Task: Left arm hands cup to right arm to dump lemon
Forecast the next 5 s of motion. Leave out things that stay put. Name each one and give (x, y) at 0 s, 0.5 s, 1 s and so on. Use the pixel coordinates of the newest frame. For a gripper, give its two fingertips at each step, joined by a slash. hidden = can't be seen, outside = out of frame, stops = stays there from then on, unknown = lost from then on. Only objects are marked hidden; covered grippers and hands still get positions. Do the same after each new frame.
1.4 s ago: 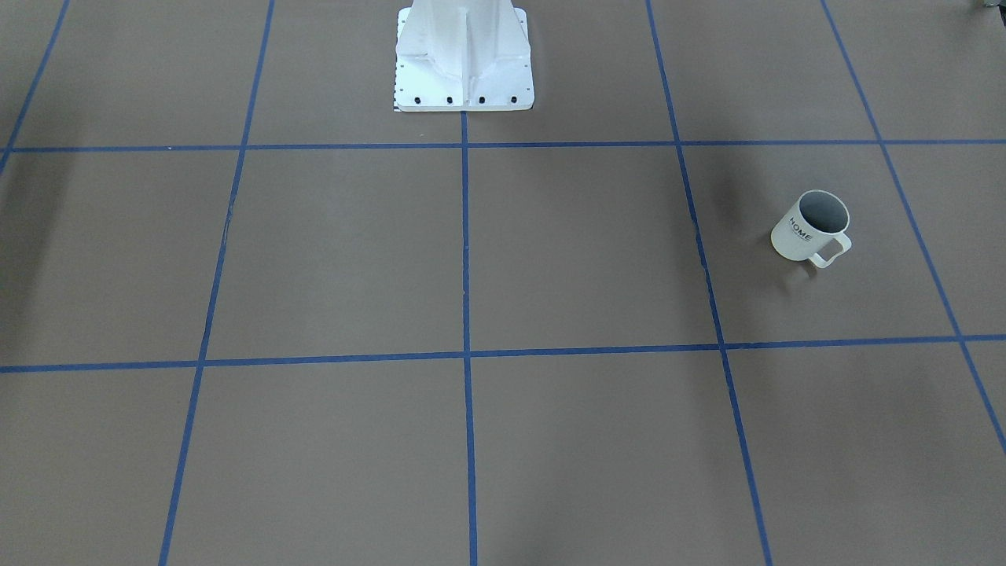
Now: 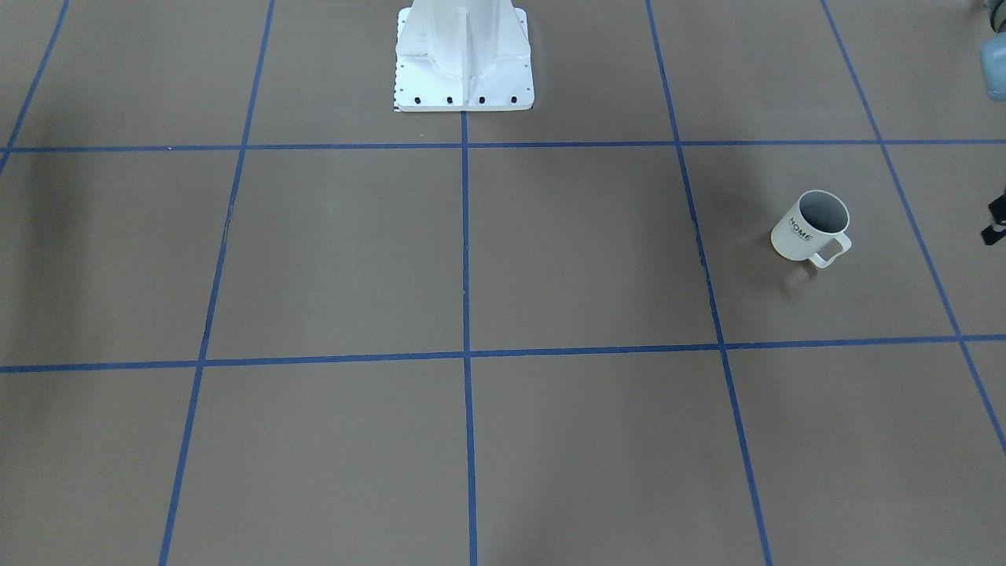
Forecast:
white HOME mug: (811, 228) (811, 228) (811, 228) (811, 228) (811, 228) (802, 222) (780, 240) (747, 282) (712, 324) (645, 320) (577, 315)
robot's left gripper: outside/(991, 241) (914, 212)/(859, 213) (879, 212)/(828, 215) (879, 225)/(831, 228) (863, 230)/(826, 231) (837, 231)/(833, 231) (825, 209)/(824, 209) (804, 249)/(802, 249) (743, 317)/(741, 318) (645, 321)/(643, 322) (580, 327)/(577, 327)
robot's right gripper: outside outside outside outside outside outside outside (19, 279)/outside (182, 317)/(100, 362) (346, 277)/(282, 321) (435, 225)/(382, 270)

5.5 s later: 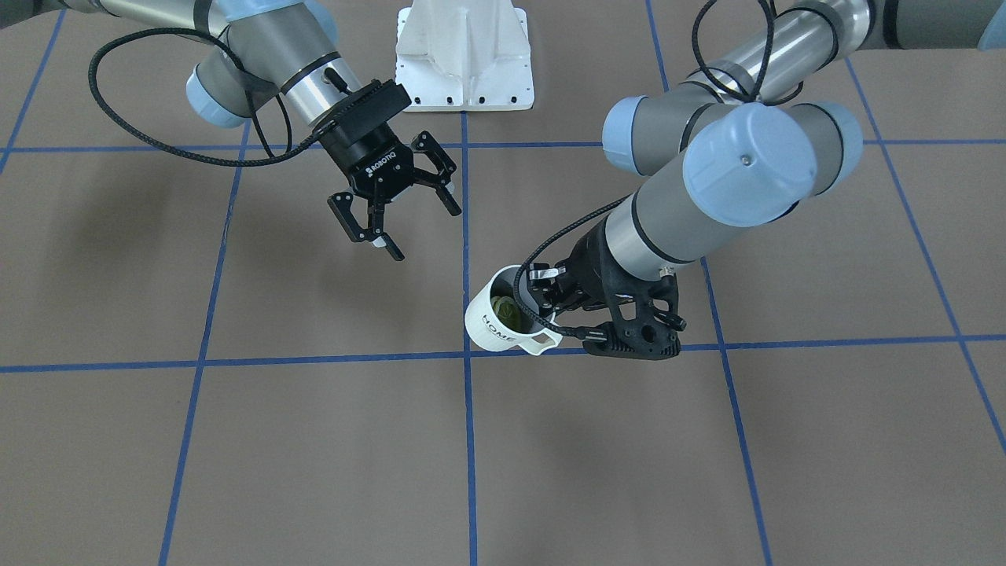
white HOME mug: (509, 311) (481, 291) (452, 271) (441, 258) (433, 249) (426, 241) (421, 241) (418, 243) (381, 248) (289, 255) hidden
yellow-green lemon slices: (508, 313) (478, 293) (449, 273) (438, 259) (430, 249) (423, 241) (417, 241) (412, 245) (375, 249) (284, 256) hidden
robot's left gripper: (545, 313)/(542, 313) (511, 292)/(508, 292) (484, 272)/(482, 271) (476, 260)/(473, 259) (469, 252)/(467, 252) (461, 242)/(458, 242) (457, 236)/(451, 235) (482, 233)/(420, 216) (529, 262)/(459, 247) (582, 289)/(515, 282) (601, 296)/(536, 291)
robot's right gripper: (456, 215)/(404, 258) (451, 229)/(397, 268) (451, 230)/(397, 270) (452, 230)/(398, 270) (452, 231)/(397, 270) (452, 231)/(398, 271) (451, 235)/(402, 271) (451, 235)/(402, 271) (419, 251)/(366, 285) (297, 255)/(231, 283) (123, 232)/(53, 258)

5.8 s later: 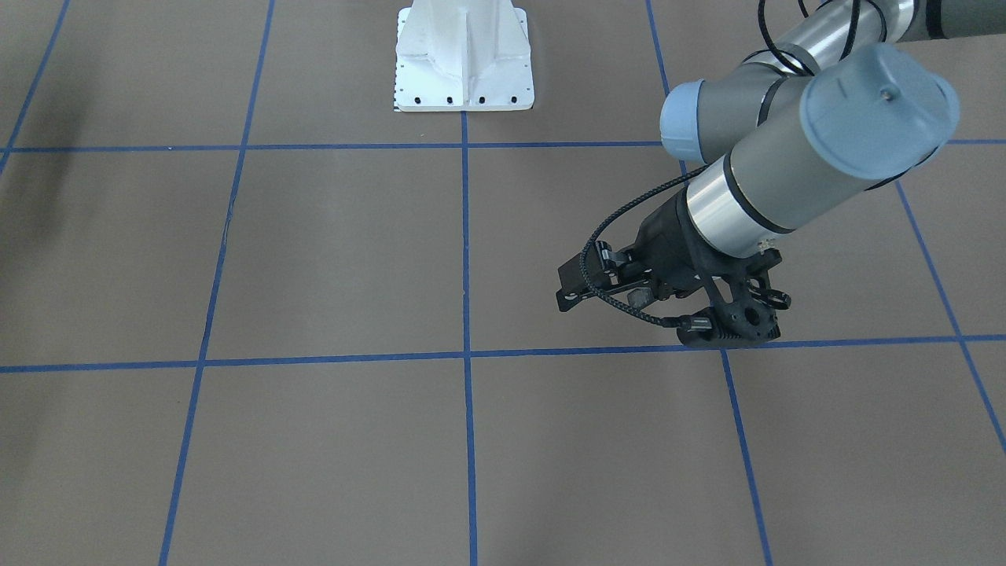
robot's left gripper: (626, 307)/(561, 305) (633, 309)/(567, 307) (634, 312)/(569, 310) (635, 313)/(569, 311) (636, 316)/(569, 315) (638, 322)/(571, 320) (643, 331)/(574, 328) (642, 335)/(572, 330) (629, 331)/(558, 325) stops

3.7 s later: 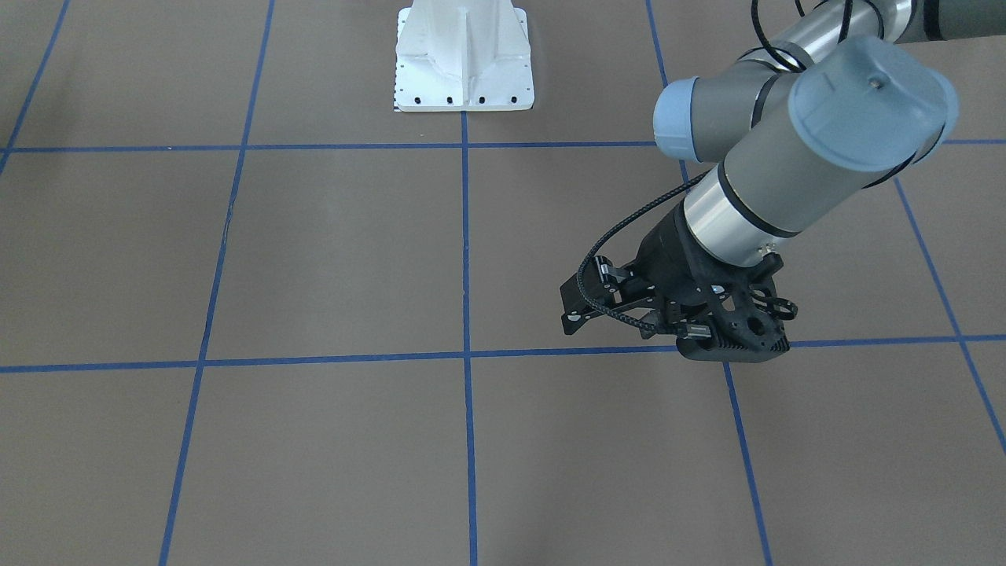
white HOME mug: hidden hidden hidden hidden hidden hidden hidden hidden hidden (96, 394) (217, 349)
robot's right gripper: outside outside outside outside outside outside outside outside outside (182, 401)/(86, 420) (313, 364)/(233, 378)

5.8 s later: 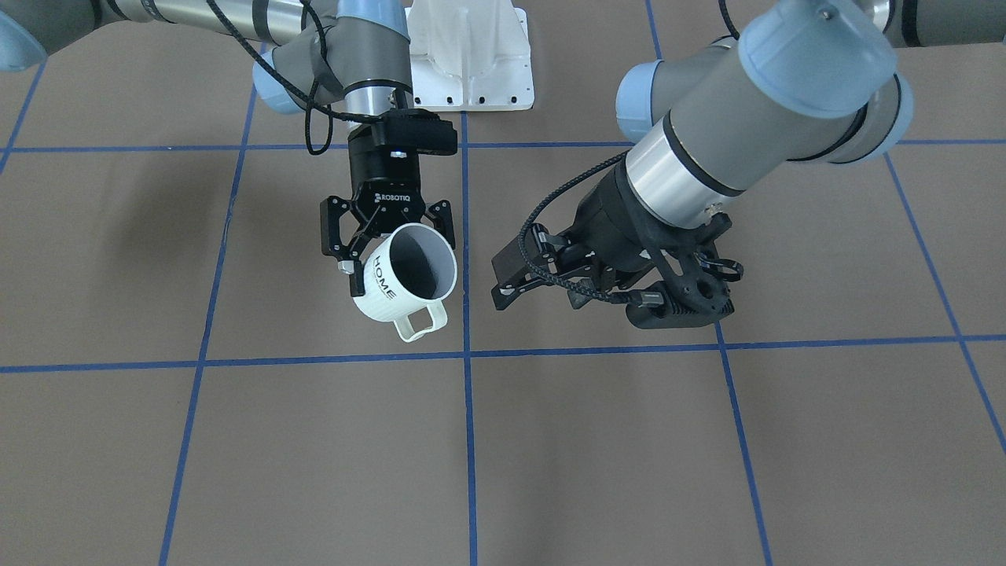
white HOME mug: (406, 278) (412, 275) (418, 272) (418, 272) (419, 271) (419, 270) (420, 269) (432, 278) (444, 288) (456, 298) (593, 405)
robot's left gripper: (568, 304)/(498, 303) (529, 280)/(460, 272) (507, 270)/(445, 261) (489, 268)/(443, 262) (478, 264)/(439, 258) (466, 261)/(443, 257) (459, 260)/(445, 258) (456, 261)/(451, 260) (468, 271)/(463, 270) (493, 285)/(488, 285) (617, 385)/(613, 386)
robot's right gripper: (427, 293)/(360, 298) (438, 287)/(373, 292) (442, 286)/(378, 290) (443, 286)/(378, 290) (443, 285)/(378, 290) (443, 285)/(378, 290) (444, 284)/(379, 289) (447, 281)/(376, 286) (445, 282)/(374, 287) (446, 282)/(374, 287) (441, 288)/(366, 299)

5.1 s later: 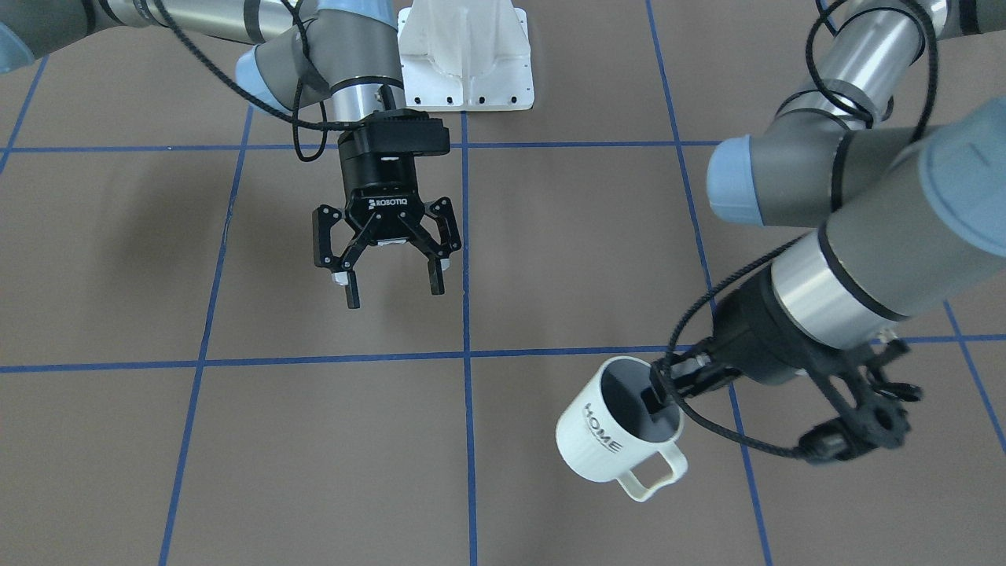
white HOME mug: (619, 426) (771, 416) (922, 406) (919, 361) (878, 306) (836, 251) (821, 239) stops
robot's left gripper: (651, 403)/(647, 404) (864, 442)/(859, 442) (995, 412)/(990, 411) (940, 323)/(936, 323) (888, 245)/(885, 245) (861, 230)/(858, 230) (845, 230)/(841, 230) (848, 227)/(822, 226) (924, 232)/(863, 225) outside/(993, 279) outside
robot's right gripper: (436, 295)/(359, 307) (403, 323)/(320, 352) (318, 306)/(231, 333) (125, 284)/(27, 300) outside outside outside outside outside outside outside

